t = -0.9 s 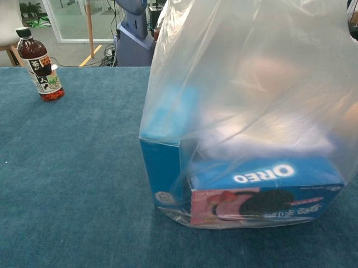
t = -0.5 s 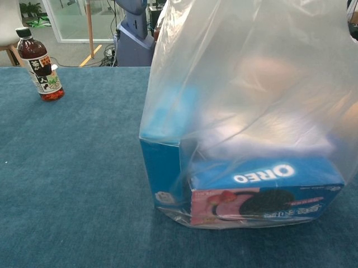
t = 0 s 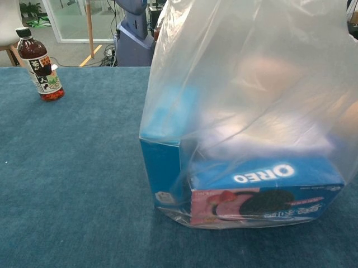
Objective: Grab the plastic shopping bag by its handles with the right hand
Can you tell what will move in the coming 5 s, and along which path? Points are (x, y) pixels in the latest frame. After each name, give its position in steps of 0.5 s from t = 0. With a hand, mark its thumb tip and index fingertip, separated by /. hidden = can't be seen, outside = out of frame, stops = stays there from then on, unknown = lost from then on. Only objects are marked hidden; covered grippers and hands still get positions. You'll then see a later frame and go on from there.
translucent plastic shopping bag with groceries: (252, 117) (252, 117) (253, 119) (253, 123) (253, 126) (253, 127) (251, 126) (251, 130) (246, 121) (247, 112) (260, 116)
right five-fingered robot hand: outside outside outside (357, 92)/(287, 12) (357, 117)/(255, 35) (347, 124)/(238, 52) (340, 94)/(199, 44) (328, 94)/(212, 12) outside outside outside

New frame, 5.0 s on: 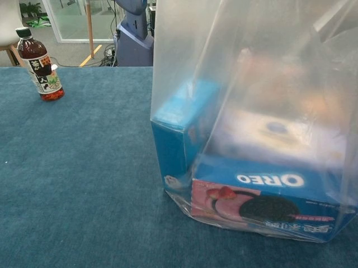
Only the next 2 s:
translucent plastic shopping bag with groceries: (260, 116) (261, 117) (256, 115) (255, 110) (252, 101)

